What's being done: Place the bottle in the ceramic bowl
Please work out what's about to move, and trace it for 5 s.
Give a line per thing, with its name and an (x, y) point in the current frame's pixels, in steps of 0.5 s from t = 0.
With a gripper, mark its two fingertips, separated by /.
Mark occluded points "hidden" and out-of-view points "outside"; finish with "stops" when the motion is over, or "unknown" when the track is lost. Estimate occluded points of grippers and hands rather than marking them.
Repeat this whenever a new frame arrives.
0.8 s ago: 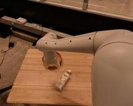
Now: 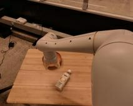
white labeled plastic bottle: (63, 81) (63, 81) (63, 81) (63, 81) (63, 81) (63, 81) (63, 81) (63, 81) (63, 81) (64, 80) (64, 73)
robot's right gripper: (47, 71)/(60, 69) (47, 71)/(60, 69) (47, 71)/(60, 69) (48, 71)/(60, 70) (55, 76)/(67, 76) (55, 78)/(67, 78) (57, 78)/(69, 79) (58, 80)/(70, 81) (60, 82)/(68, 82) (64, 81)/(65, 81) (65, 76)/(65, 76)

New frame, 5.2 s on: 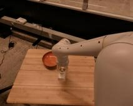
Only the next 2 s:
white labeled plastic bottle: (63, 70) (55, 60) (52, 54) hidden (51, 55)
robot's right gripper: (63, 72)/(64, 72) (56, 62)/(57, 62) (52, 56)/(53, 55) (46, 56)/(53, 54) (46, 58)/(58, 55)

